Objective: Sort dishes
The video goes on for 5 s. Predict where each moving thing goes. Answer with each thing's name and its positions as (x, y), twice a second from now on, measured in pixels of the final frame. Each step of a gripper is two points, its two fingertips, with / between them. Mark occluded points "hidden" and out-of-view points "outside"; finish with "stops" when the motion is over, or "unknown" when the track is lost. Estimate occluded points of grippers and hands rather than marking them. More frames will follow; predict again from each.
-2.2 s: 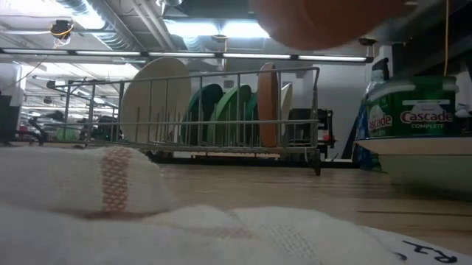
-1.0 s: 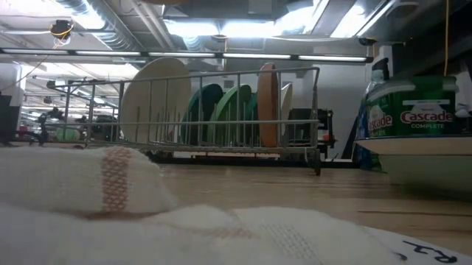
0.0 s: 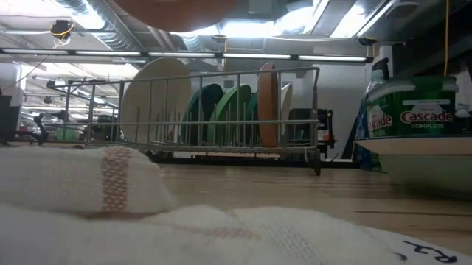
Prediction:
pink plate: (176, 0) (190, 0) (209, 0) (223, 0) (223, 6) (229, 28) (235, 49) (236, 55) (235, 59) (233, 70) (234, 71)
right gripper: outside outside outside outside outside outside (231, 7)/(240, 11) (231, 9)/(240, 13) (229, 13)/(238, 17) (224, 23)/(232, 26) (224, 24)/(233, 27)

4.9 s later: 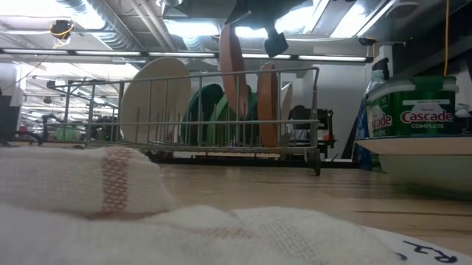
pink plate: (234, 71) (235, 71) (237, 82) (239, 93) (239, 98) (238, 99) stops
right gripper: (224, 24)/(233, 27) (225, 25)/(235, 28) (227, 37)/(236, 40) (229, 49)/(237, 52) (227, 54)/(236, 59) (222, 55)/(234, 63) (218, 56)/(232, 67) (225, 42)/(236, 55) (233, 28)/(240, 43) (251, 0)/(254, 5) outside

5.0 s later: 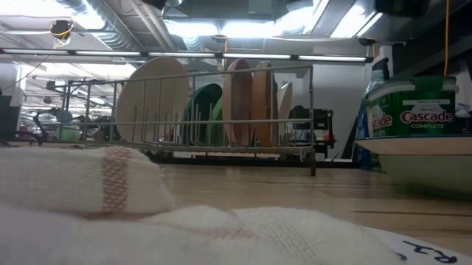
dark blue plate with white underside: (446, 146) (446, 146) (446, 146) (442, 145) (427, 141) (422, 141) (415, 137) (426, 109) (430, 78) (406, 35) (376, 0)
pale green dish: (456, 171) (456, 171) (456, 171) (454, 171) (448, 172) (447, 173) (440, 175) (439, 178) stops
left gripper: outside outside outside (302, 94)/(294, 120) (344, 115)/(332, 143) (364, 125)/(353, 148) (354, 132)/(350, 144) (361, 107)/(357, 117) (367, 87)/(364, 96) outside outside

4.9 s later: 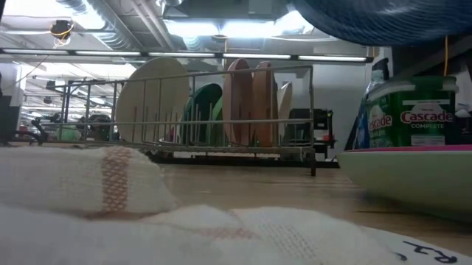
dark blue plate with white underside: (387, 0) (325, 0) (262, 0) (251, 0) (241, 0) (230, 0) (226, 0) (223, 0) (222, 0) (218, 0) (212, 0)

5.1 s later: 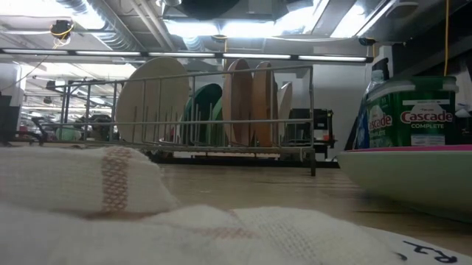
dark blue plate with white underside: (210, 0) (216, 0) (222, 0) (212, 8) (198, 21) (192, 37) (182, 56) (178, 70) (181, 74) (176, 86) (173, 94)
left gripper: outside outside outside outside outside outside outside (73, 21)/(44, 13) (66, 52)/(36, 46) stops
right gripper: outside outside outside outside outside (201, 6)/(208, 10) (194, 23)/(200, 27) (190, 37)/(197, 42) (191, 41)/(198, 46) (184, 52)/(191, 57) (180, 59)/(187, 64)

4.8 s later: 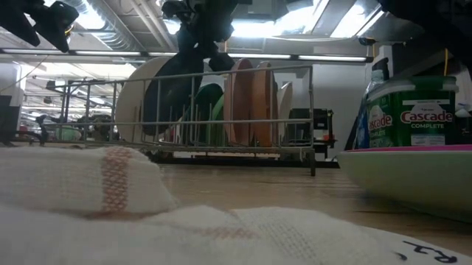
dark blue plate with white underside: (173, 93) (172, 95) (170, 99) stops
pale green dish: (439, 180) (439, 180) (439, 180) (439, 180) (439, 180) (439, 180) (439, 180) (439, 180) (439, 180) (437, 167) (435, 149)
left gripper: (66, 52)/(38, 46) (66, 52)/(38, 46) (66, 52)/(38, 46) (66, 52)/(36, 46) (66, 52)/(36, 46) (66, 52)/(36, 46) (73, 40)/(44, 35) (88, 40)/(59, 34) (104, 52)/(75, 44) (117, 59)/(88, 49) (121, 57)/(93, 49)
right gripper: (180, 59)/(187, 63) (179, 60)/(187, 64) (181, 63)/(188, 68) (181, 65)/(191, 73) (183, 66)/(194, 74) (195, 67)/(205, 72) outside outside outside outside outside

